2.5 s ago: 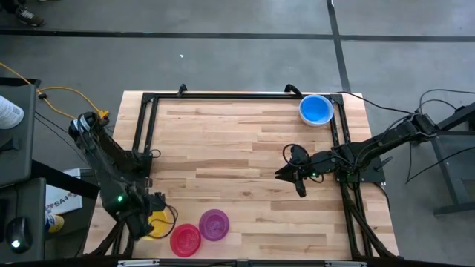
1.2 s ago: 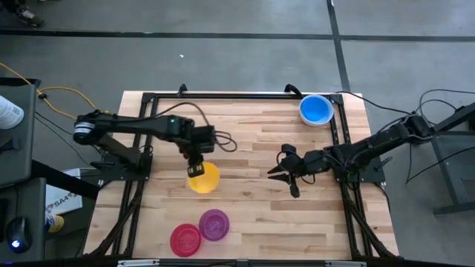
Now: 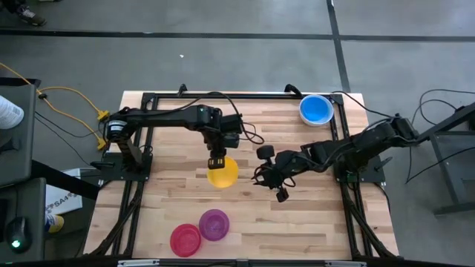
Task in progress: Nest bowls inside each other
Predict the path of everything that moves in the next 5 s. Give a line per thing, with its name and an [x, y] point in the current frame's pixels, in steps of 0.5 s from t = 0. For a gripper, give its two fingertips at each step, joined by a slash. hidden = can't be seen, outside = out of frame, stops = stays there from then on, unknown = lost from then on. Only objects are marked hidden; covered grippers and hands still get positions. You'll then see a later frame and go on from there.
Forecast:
yellow bowl: [222, 172] [227, 171] [228, 170] [229, 170] [230, 170] [229, 171] [224, 176] [224, 181] [227, 177] [231, 170] [235, 169]
robot's left gripper: [223, 158]/[223, 158] [227, 157]/[227, 157] [231, 156]/[231, 156] [231, 155]/[231, 155] [233, 155]/[233, 155] [232, 156]/[232, 156] [228, 162]/[228, 162] [231, 168]/[231, 168] [230, 162]/[230, 162] [227, 155]/[227, 155] [229, 155]/[229, 155]
robot's right gripper: [253, 183]/[252, 180] [251, 181]/[250, 178] [251, 178]/[250, 175] [248, 180]/[247, 177] [247, 181]/[245, 178] [246, 185]/[243, 182] [245, 191]/[243, 188] [247, 194]/[244, 191] [249, 189]/[247, 185] [251, 190]/[250, 186] [251, 192]/[250, 188]

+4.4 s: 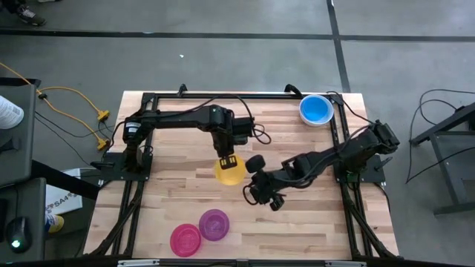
yellow bowl: [230, 170] [234, 169] [240, 168] [241, 170] [242, 176] [242, 176] [244, 178] [246, 181] [252, 183] [263, 172] [272, 159]
robot's left gripper: [227, 155]/[227, 155] [228, 155]/[228, 156] [231, 158]/[231, 158] [232, 158]/[232, 158] [234, 164]/[234, 164] [234, 164]/[234, 164] [236, 164]/[236, 164] [237, 165]/[239, 167] [236, 165]/[238, 168] [222, 163]/[223, 167] [215, 159]/[215, 163]
robot's right gripper: [251, 189]/[249, 186] [251, 190]/[249, 187] [249, 191]/[248, 187] [253, 192]/[252, 189] [251, 189]/[250, 186] [251, 191]/[250, 187] [251, 190]/[251, 190] [253, 194]/[253, 194] [258, 198]/[258, 198] [267, 185]/[267, 185] [269, 172]/[269, 172]

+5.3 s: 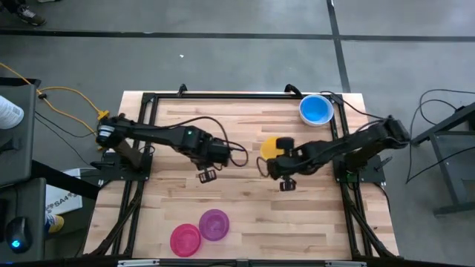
yellow bowl: [276, 151] [299, 128] [309, 113] hidden hidden hidden hidden [315, 109] hidden hidden [315, 109]
robot's left gripper: [206, 157]/[207, 160] [196, 161]/[197, 165] [195, 168]/[196, 172] [196, 170]/[197, 173] [197, 170]/[198, 174] [197, 171]/[198, 174] [197, 172]/[198, 175] [197, 172]/[198, 175] [197, 172]/[198, 175] [201, 172]/[202, 176] [201, 184]/[202, 187]
robot's right gripper: [276, 163]/[276, 163] [295, 139]/[295, 139] [300, 121]/[300, 121] [306, 111]/[306, 111] [308, 111]/[308, 111] [307, 113]/[307, 113] [306, 114]/[307, 113] [305, 114]/[308, 112] [306, 112]/[309, 110] [289, 125]/[291, 122] [277, 142]/[278, 139]

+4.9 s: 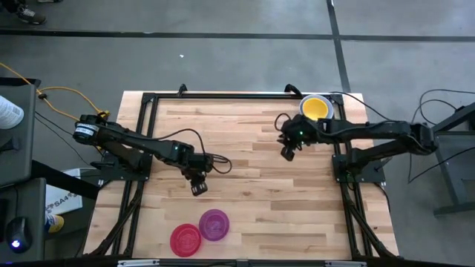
pink bowl: [186, 240] [186, 240] [186, 240] [186, 240] [186, 241] [186, 242] [185, 243] [180, 237] [180, 221] [191, 198] [205, 180]
robot's left gripper: [202, 181]/[203, 184] [201, 199]/[202, 202] [189, 215]/[189, 219] [189, 222]/[189, 226] [185, 223]/[186, 227] [186, 225]/[186, 229] [184, 227]/[184, 229] [180, 223]/[180, 223] [175, 210]/[175, 210] [188, 184]/[188, 184] [205, 164]/[205, 164]
robot's right gripper: [277, 140]/[279, 137] [276, 147]/[277, 144] [275, 152]/[276, 148] [275, 152]/[276, 149] [275, 152]/[276, 149] [275, 152]/[276, 149] [275, 152]/[276, 149] [275, 152]/[276, 149] [275, 152]/[276, 149] [269, 164]/[269, 160] [268, 175]/[267, 171]

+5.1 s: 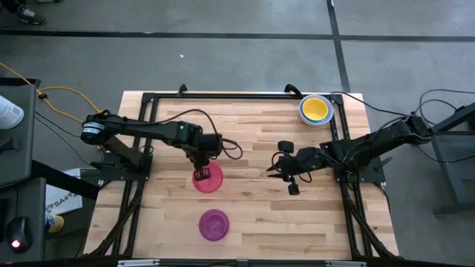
pink bowl: [208, 177] [217, 177] [222, 175] [225, 174] [229, 174] [233, 176] [233, 180] [232, 185] [232, 189] [235, 192] [235, 193]
robot's left gripper: [206, 164]/[206, 164] [219, 163]/[219, 163] [224, 162]/[224, 162] [225, 160]/[225, 160] [231, 161]/[231, 161] [231, 162]/[231, 162] [234, 164]/[234, 164] [234, 169]/[234, 169] [235, 176]/[235, 176] [238, 180]/[238, 180] [238, 180]/[238, 180]
robot's right gripper: [267, 175]/[266, 171] [254, 184]/[252, 180] [248, 191]/[247, 187] [246, 187]/[244, 183] [246, 187]/[244, 183] [249, 188]/[247, 184] [248, 189]/[246, 186] [248, 196]/[246, 193] [248, 197]/[246, 193] [248, 199]/[246, 196] [248, 199]/[247, 197]

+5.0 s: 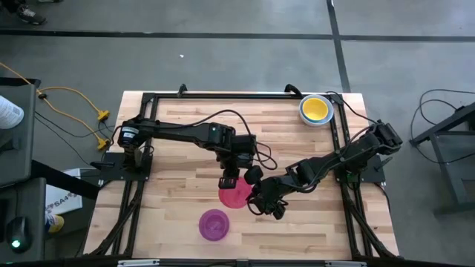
pink bowl: [235, 193] [236, 191] [238, 190] [239, 190] [240, 191] [247, 186] [257, 180] [270, 165] [283, 151] [297, 134] [309, 116]
robot's left gripper: [238, 180]/[238, 180] [239, 179]/[239, 181] [242, 177]/[241, 179] [242, 177]/[241, 179] [242, 178]/[241, 180] [243, 174]/[239, 181] [237, 161]/[234, 168] [227, 161]/[225, 167] [212, 164]/[210, 171] [204, 164]/[202, 171] [202, 173]/[200, 179]
robot's right gripper: [248, 199]/[247, 197] [248, 199]/[248, 199] [251, 201]/[251, 201] [252, 201]/[252, 201] [253, 201]/[253, 201] [255, 201]/[255, 201] [263, 194]/[263, 194] [273, 192]/[273, 192] [281, 179]/[281, 179] [291, 144]/[291, 144] [299, 121]/[299, 121]

